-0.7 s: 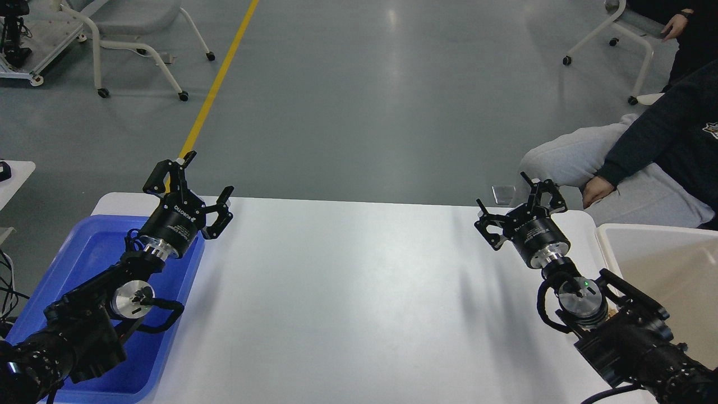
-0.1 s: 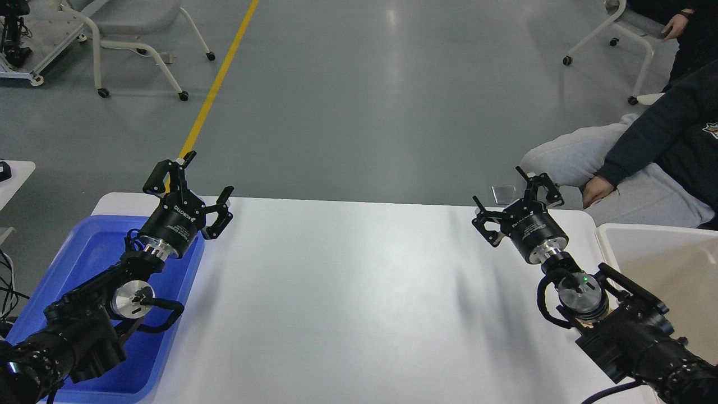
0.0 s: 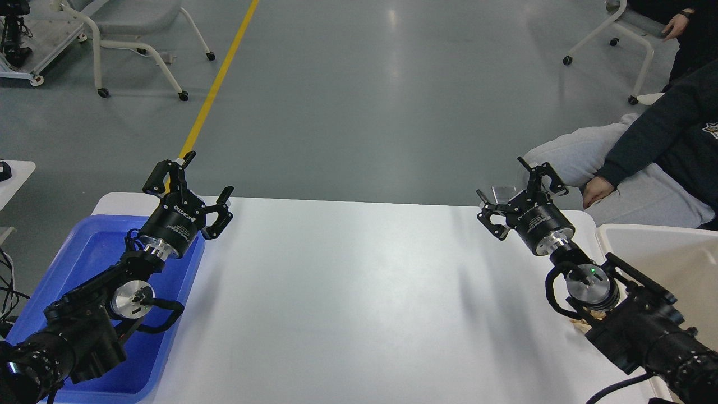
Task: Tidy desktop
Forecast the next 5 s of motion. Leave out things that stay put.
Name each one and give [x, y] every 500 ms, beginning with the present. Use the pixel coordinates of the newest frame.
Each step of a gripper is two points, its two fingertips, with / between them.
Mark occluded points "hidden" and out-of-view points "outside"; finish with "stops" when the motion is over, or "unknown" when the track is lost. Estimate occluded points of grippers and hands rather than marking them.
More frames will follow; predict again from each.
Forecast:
crumpled brown paper ball: [597, 321] [597, 321] [597, 321] [597, 321] [597, 321] [597, 321] [597, 320] [595, 320] [596, 305] [597, 290] [636, 242]
robot's right gripper: [524, 161]/[486, 189] [565, 107]/[530, 146] [560, 129]/[554, 172] [594, 220]/[631, 234] [577, 275]/[616, 275] [572, 294]/[610, 289] [570, 304]/[609, 297] [565, 313]/[601, 307] [578, 308]/[578, 308] [577, 293]/[577, 293] [621, 222]/[621, 222]

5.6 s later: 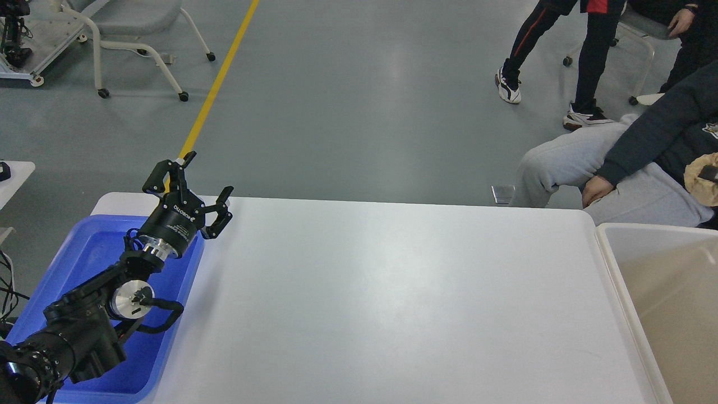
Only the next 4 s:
crumpled brown paper ball: [706, 180] hidden [713, 264] [708, 302] hidden hidden hidden hidden hidden
robot's right gripper: [703, 164]/[703, 164] outside outside outside outside/[714, 333] outside/[712, 321] [714, 204]/[675, 239] [643, 88]/[596, 127] [531, 105]/[489, 137]

